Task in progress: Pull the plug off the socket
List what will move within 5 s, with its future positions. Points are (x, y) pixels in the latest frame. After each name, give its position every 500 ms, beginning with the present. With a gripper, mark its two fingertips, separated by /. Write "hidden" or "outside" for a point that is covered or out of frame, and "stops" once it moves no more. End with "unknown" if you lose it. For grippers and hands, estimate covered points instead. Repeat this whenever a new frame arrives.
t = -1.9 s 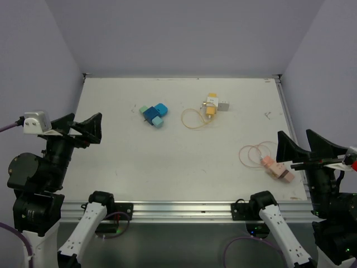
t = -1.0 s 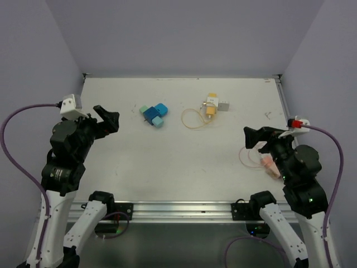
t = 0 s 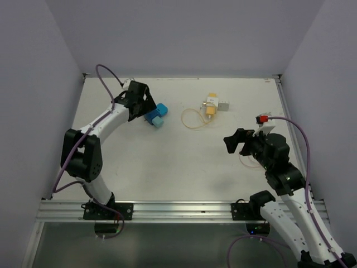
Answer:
dark blue cube socket: (151, 115) (151, 115) (151, 115) (151, 116) (152, 116) (151, 126) (150, 132) stops
bright blue plug: (161, 109) (161, 109) (161, 110) (161, 111) (162, 111) (163, 125) (164, 132) (163, 134) (163, 135) (164, 135) (169, 137)
light teal plug: (158, 122) (158, 122) (158, 122) (158, 122) (158, 123) (153, 135) (149, 142) (146, 143) (147, 143) stops
robot's left gripper: (136, 116)/(152, 108) (142, 114)/(157, 105) (143, 119)/(156, 111) (144, 115)/(156, 107) (145, 115)/(155, 109) (144, 126)/(155, 123) (146, 127)/(158, 127) (145, 127)/(157, 129) (147, 127)/(158, 130) (146, 127)/(157, 130) (143, 126)/(155, 128)
robot's right gripper: (224, 138)/(243, 137) (223, 138)/(241, 137) (223, 139)/(241, 137) (223, 139)/(241, 137) (223, 139)/(241, 137) (215, 143)/(232, 139) (192, 144)/(204, 145) (168, 142)/(178, 144) (162, 136)/(171, 137) (164, 135)/(166, 135) (170, 139)/(172, 139)

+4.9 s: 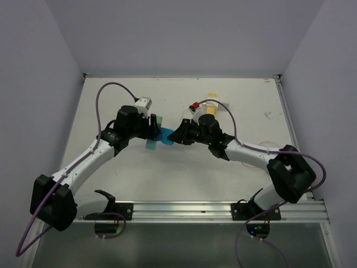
dark blue cube socket: (154, 133) (140, 127) (142, 128) (143, 129) (144, 130) (143, 131) (141, 132) (140, 133) (144, 134) (136, 128) (132, 122)
bright blue plug: (167, 136) (178, 142) (183, 151) (188, 156) (189, 156) (189, 156) (189, 156) (189, 156) (189, 156) (189, 156) hidden
light teal plug: (151, 145) (138, 139) (139, 140) (141, 140) (142, 142) (143, 142) (144, 142) (145, 142) (148, 143) (157, 152) (166, 158)
green plug: (157, 121) hidden hidden (144, 117) hidden hidden hidden hidden hidden hidden hidden
robot's left gripper: (147, 128)/(158, 130) (133, 124)/(146, 124) (135, 124)/(147, 125) (137, 124)/(149, 126) (138, 127)/(149, 127) (134, 129)/(146, 125) (132, 130)/(142, 123) (133, 134)/(143, 126) (134, 135)/(144, 127) (138, 135)/(146, 125) (118, 123)/(127, 114)
robot's right gripper: (168, 138)/(170, 138) (179, 143)/(180, 143) (188, 155)/(190, 156) (186, 152)/(197, 156) (187, 146)/(199, 147) (159, 148)/(170, 146) (144, 149)/(154, 145) (141, 146)/(147, 144) (145, 148)/(148, 146) (151, 148)/(155, 147) (165, 162)/(169, 160)

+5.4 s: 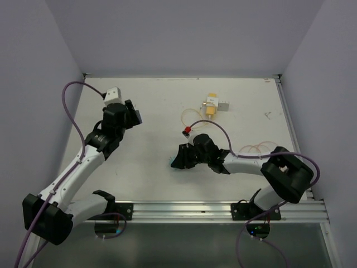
dark blue cube socket: (133, 118) (140, 131) (146, 137) (151, 138) (153, 139) (157, 136) (164, 130) (186, 109) (196, 100) (179, 124) (168, 138)
green plug: hidden (143, 123) (147, 123) (151, 127) (154, 130) (160, 126) (170, 120) (195, 101) (206, 94) (187, 116) (175, 129)
robot's left gripper: (124, 117)/(137, 113) (133, 125)/(145, 127) (138, 130)/(150, 134) (144, 131)/(154, 137) (146, 132)/(155, 139) (149, 130)/(158, 136) (156, 122)/(165, 130) (157, 131)/(157, 131) (150, 130)/(160, 138) (155, 128)/(167, 141) (155, 128)/(168, 140)
robot's right gripper: (172, 165)/(175, 164) (168, 163)/(173, 162) (170, 154)/(182, 151) (158, 127)/(171, 125) (152, 126)/(156, 126) (157, 122)/(160, 122) (168, 113)/(172, 114) (213, 85)/(216, 87) (209, 90)/(212, 92) (186, 115)/(189, 116) (171, 125)/(174, 126)

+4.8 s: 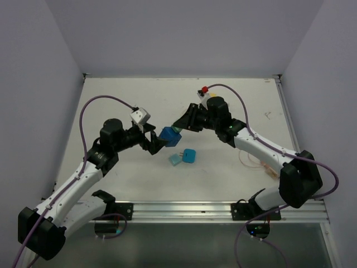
dark blue cube socket: (170, 137) (166, 137) (164, 136) (165, 138) (173, 131) (164, 143) (151, 147) (138, 143) (136, 143) (133, 135) (124, 110)
green plug: (177, 127) (173, 128) (170, 127) (170, 128) (180, 121) (201, 104) (205, 117) (201, 142) stops
robot's left gripper: (156, 128)/(168, 141) (156, 129)/(169, 141) (157, 132)/(166, 139) (157, 134)/(166, 141) (165, 126)/(174, 134) (154, 145)/(164, 151) (144, 141)/(156, 145) (131, 140)/(143, 142) (128, 141)/(141, 143) (126, 130)/(139, 130) (117, 108)/(129, 106)
robot's right gripper: (175, 124)/(178, 125) (168, 123)/(172, 124) (167, 124)/(170, 124) (168, 124)/(172, 125) (179, 116)/(182, 118) (208, 86)/(211, 88) (203, 124)/(206, 125) (197, 141)/(200, 142) (195, 142)/(206, 145) (208, 139)/(222, 140) (214, 142)/(231, 143)

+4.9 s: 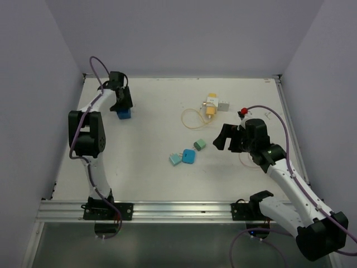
bright blue plug: (189, 156) (189, 156) (189, 156) (189, 156) (189, 156) (189, 156) (189, 156) (189, 156) (188, 156) (185, 158) (182, 161)
green plug: (200, 145) (200, 145) (200, 145) (200, 145) (200, 145) (200, 145) (199, 145) (195, 145) (191, 145) stops
pink cube socket with plugs: hidden hidden (278, 169) (278, 169) (278, 169) (278, 169) (273, 167) (253, 157) (233, 148) (226, 147) (222, 149)
thin pink cable: (257, 155) (257, 155) (257, 155) (257, 155) (257, 155) (257, 155) (252, 155) (231, 154) (211, 153) (205, 156) (202, 159)
robot's left gripper: (118, 110)/(129, 108) (114, 107)/(129, 104) (108, 101)/(127, 96) (117, 131)/(135, 128) (124, 132)/(142, 131) (124, 133)/(142, 132) (125, 134)/(142, 133) (125, 134)/(142, 133) (125, 134)/(143, 133) (128, 133)/(146, 133) (152, 127)/(169, 132)
robot's right gripper: (214, 142)/(230, 143) (214, 142)/(231, 144) (222, 135)/(240, 139) (253, 142)/(271, 153) (274, 153)/(287, 170) (275, 156)/(284, 174) (274, 159)/(282, 176) (267, 152)/(278, 165) (225, 144)/(240, 145) (211, 146)/(229, 143) (224, 124)/(243, 129)

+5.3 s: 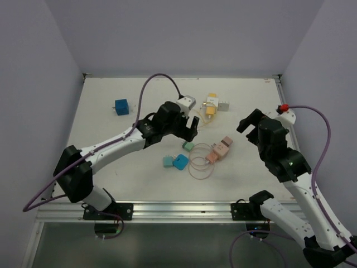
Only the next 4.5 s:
bright blue plug: (180, 162) (180, 162) (180, 162) (180, 162) (175, 164) (170, 165) stops
light teal plug: (168, 162) (168, 162) (168, 162) (167, 162) (162, 162) (158, 162) stops
pink cube socket with plugs: (220, 150) (220, 150) (220, 150) (218, 152) (208, 150) (198, 141) (194, 139) (190, 141) stops
thin pink cable: (201, 161) (201, 161) (201, 161) (199, 162) (193, 163) (183, 163) (173, 165) (168, 169) stops
robot's left gripper: (181, 124)/(197, 133) (215, 138)/(228, 150) (216, 144)/(226, 156) (217, 146)/(225, 156) (203, 147)/(212, 155) (191, 135)/(202, 143) (186, 137)/(196, 146) (182, 135)/(193, 144) stops
robot's right gripper: (242, 121)/(260, 132) (265, 124)/(280, 141) (265, 125)/(280, 142) (261, 126)/(277, 141) (246, 124)/(264, 136) (233, 114)/(250, 124) (204, 121)/(218, 127) (191, 125)/(200, 130) (189, 127)/(195, 130) (189, 129)/(192, 130)

